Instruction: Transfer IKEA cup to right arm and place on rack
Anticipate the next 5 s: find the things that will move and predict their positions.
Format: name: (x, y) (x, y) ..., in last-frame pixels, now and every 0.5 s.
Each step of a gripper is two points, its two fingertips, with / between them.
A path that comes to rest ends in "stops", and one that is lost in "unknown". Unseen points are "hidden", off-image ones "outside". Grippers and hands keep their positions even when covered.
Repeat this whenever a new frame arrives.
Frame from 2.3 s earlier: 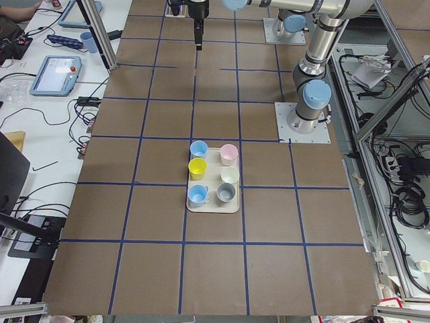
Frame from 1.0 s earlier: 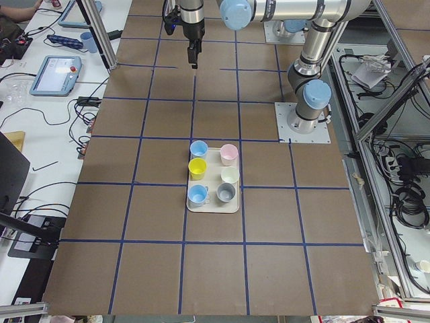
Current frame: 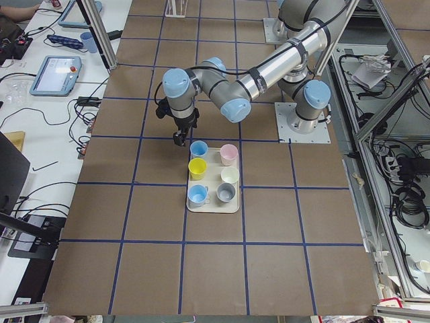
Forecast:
light blue cup: (199, 150) (199, 150) (199, 150) (199, 150) (199, 150) (199, 150) (199, 150) (199, 149) (198, 136) (195, 92) (193, 49)
black two-finger gripper: (181, 145)/(193, 129) (181, 152)/(196, 136) (182, 160)/(199, 142) (183, 167)/(201, 148) (183, 166)/(202, 148) (184, 164)/(202, 147) (188, 160)/(201, 148) (190, 157)/(201, 147) (189, 143)/(200, 133) (189, 99)/(198, 90) (189, 56)/(196, 47)

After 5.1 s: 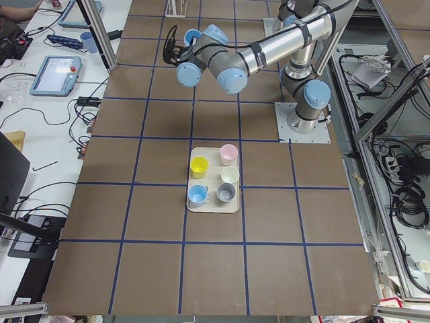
light blue cup: (193, 39) (193, 7) hidden hidden hidden hidden hidden hidden hidden hidden hidden
black two-finger gripper: (189, 46)/(196, 37) (192, 17)/(194, 7) (196, 10)/(197, 3) (200, 6)/(201, 1) (203, 4)/(203, 0) stops

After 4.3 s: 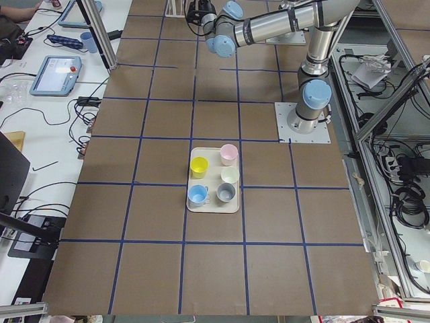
black two-finger gripper: (204, 3)/(204, 0) (204, 4)/(204, 0) (204, 4)/(204, 0) (204, 4)/(204, 0) (204, 9)/(205, 1) (204, 15)/(205, 2) (198, 26)/(203, 12) (190, 41)/(199, 26) (187, 63)/(195, 47) (187, 71)/(193, 56) (191, 62)/(194, 50)

